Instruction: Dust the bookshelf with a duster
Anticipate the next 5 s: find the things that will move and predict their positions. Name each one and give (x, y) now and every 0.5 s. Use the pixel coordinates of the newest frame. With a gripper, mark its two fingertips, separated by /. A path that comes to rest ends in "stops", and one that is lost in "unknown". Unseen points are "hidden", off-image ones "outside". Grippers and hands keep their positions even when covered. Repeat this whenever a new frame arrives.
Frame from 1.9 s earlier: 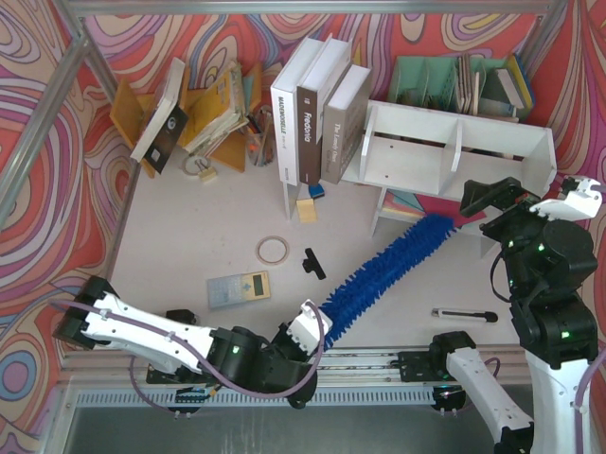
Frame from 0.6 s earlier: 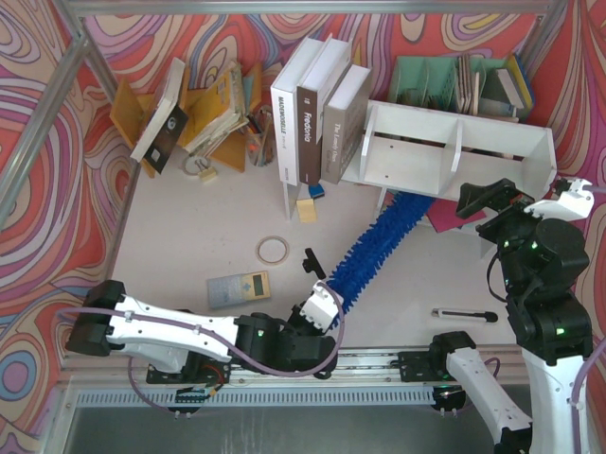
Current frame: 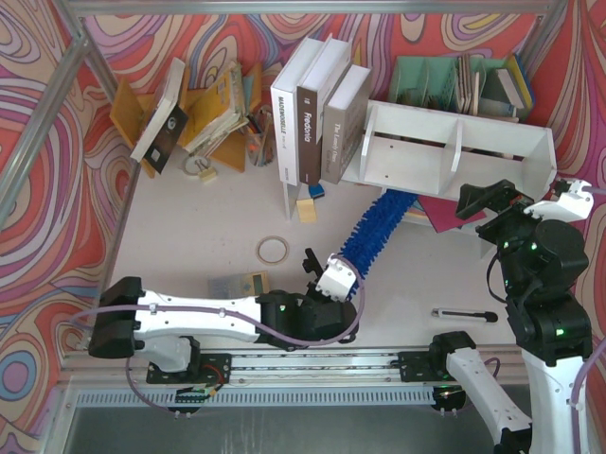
blue microfiber duster: (367, 241) (414, 242) (379, 234) (407, 239) (443, 251) (443, 253) (441, 250) (425, 245) (407, 239) (378, 236) (377, 236)
robot's left gripper: (323, 304)/(332, 310) (363, 299)/(371, 305) (332, 298)/(341, 304) (352, 298)/(361, 304) (392, 305)/(400, 312) (387, 309)/(395, 316) (385, 304)/(393, 311) (382, 305)/(390, 312) (371, 292)/(379, 298) (337, 291)/(346, 296) (345, 302)/(354, 306)

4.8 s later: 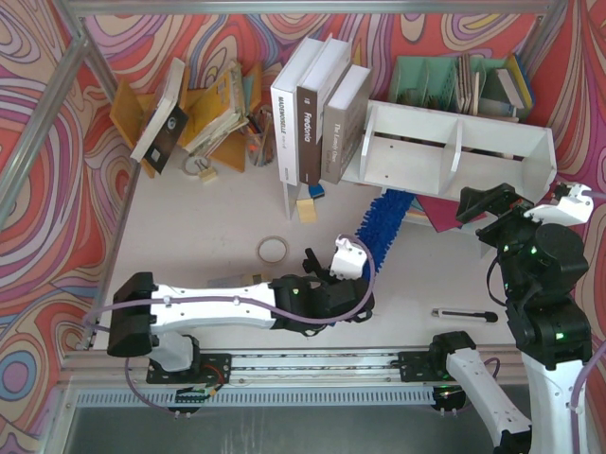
blue microfiber duster: (376, 236) (379, 236) (380, 236) (386, 237) (420, 245) (443, 256) (439, 256) (433, 253) (421, 249) (400, 242) (370, 239)
robot's left gripper: (344, 296)/(353, 300) (346, 299)/(355, 304) (345, 296)/(354, 300) (343, 299)/(352, 303) (374, 302)/(383, 308) (391, 311)/(399, 317) (383, 315)/(391, 322) (381, 304)/(389, 311) (374, 310)/(381, 317) (351, 298)/(359, 304) (331, 298)/(340, 303)

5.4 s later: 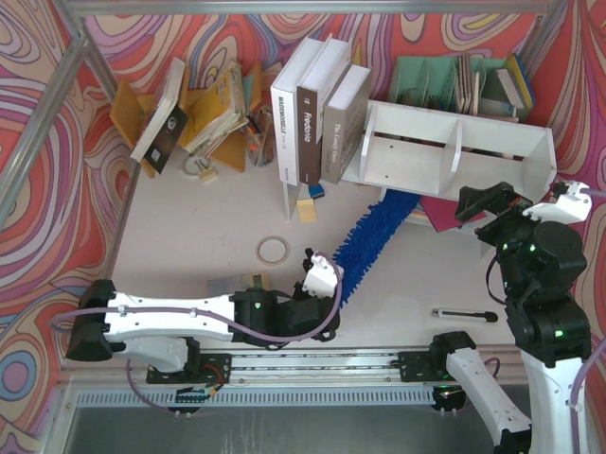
blue microfiber duster: (362, 252) (354, 270) (346, 289) (345, 293) (350, 283) (357, 270) (374, 271) (392, 274) (387, 271) (381, 266) (422, 276)
robot's left gripper: (316, 311)/(324, 316) (298, 326)/(306, 333) (294, 342)/(302, 349) (284, 349)/(291, 356) (296, 340)/(304, 346) (310, 328)/(317, 334) (318, 326)/(326, 332) (349, 325)/(356, 332) (330, 321)/(337, 327) (320, 318)/(328, 324) (368, 318)/(374, 326)

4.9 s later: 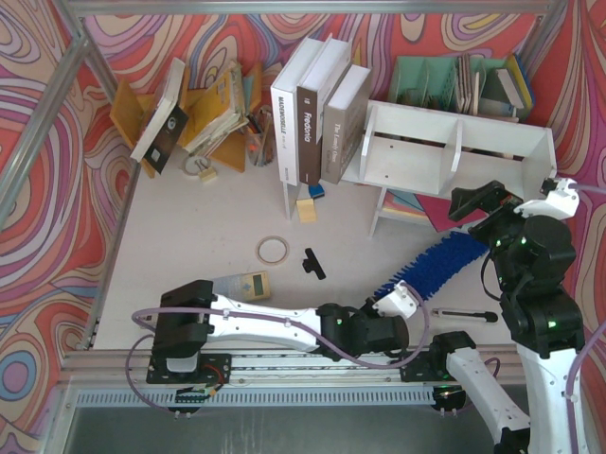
blue microfiber duster: (423, 277) (411, 271) (417, 267) (420, 271) (421, 271) (422, 269) (428, 262) (431, 257) (431, 260) (429, 266) (415, 265)
robot's left gripper: (368, 319)/(374, 327) (345, 315)/(352, 323) (365, 311)/(371, 319) (363, 314)/(369, 322) (360, 316)/(366, 323) (363, 313)/(370, 321) (369, 311)/(376, 319) (377, 301)/(384, 308) (371, 309)/(378, 316) (371, 314)/(377, 322) (360, 317)/(366, 324)

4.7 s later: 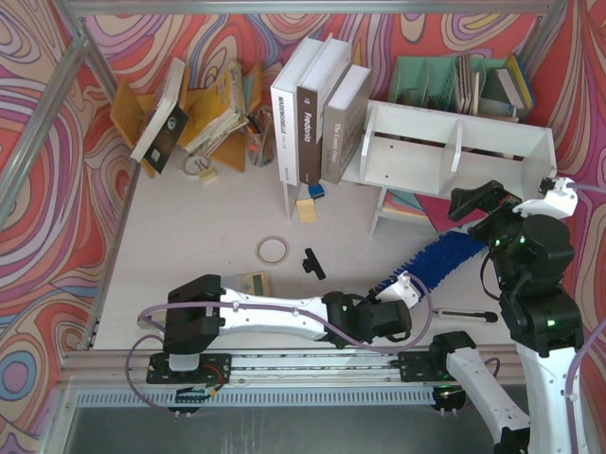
blue microfiber duster: (428, 268) (407, 264) (383, 258) (365, 256) (367, 255) (370, 250) (371, 252) (372, 252) (371, 252) (381, 251) (379, 251)
robot's left gripper: (369, 314)/(375, 322) (358, 316)/(364, 323) (337, 308)/(344, 314) (322, 311)/(330, 316) (326, 317)/(334, 322) (328, 310)/(336, 315) (322, 319)/(330, 324) (329, 311)/(337, 316) (324, 317)/(332, 322) (340, 308)/(348, 313) (326, 314)/(333, 319)

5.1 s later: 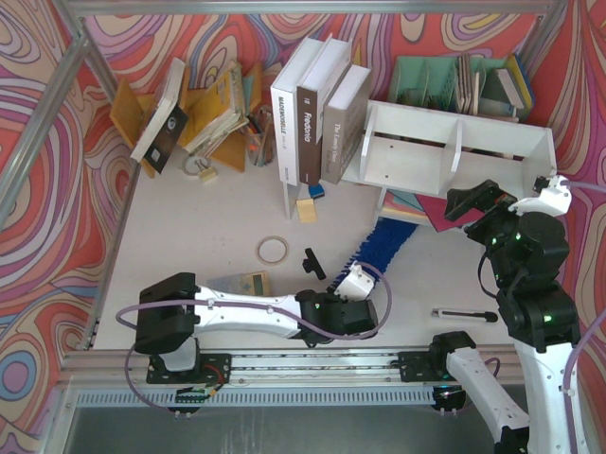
blue microfiber duster: (378, 251) (391, 255) (407, 258) (433, 264) (428, 267) (416, 266) (360, 273) (307, 275) (280, 266) (286, 255) (284, 255)
robot's left gripper: (331, 312)/(339, 318) (356, 312)/(363, 319) (354, 309)/(362, 316) (375, 314)/(382, 322) (367, 318)/(374, 325) (360, 313)/(367, 320) (306, 319)/(313, 326) (261, 330)/(269, 336) (235, 321)/(244, 324) (268, 297)/(277, 299) (265, 306)/(274, 307)

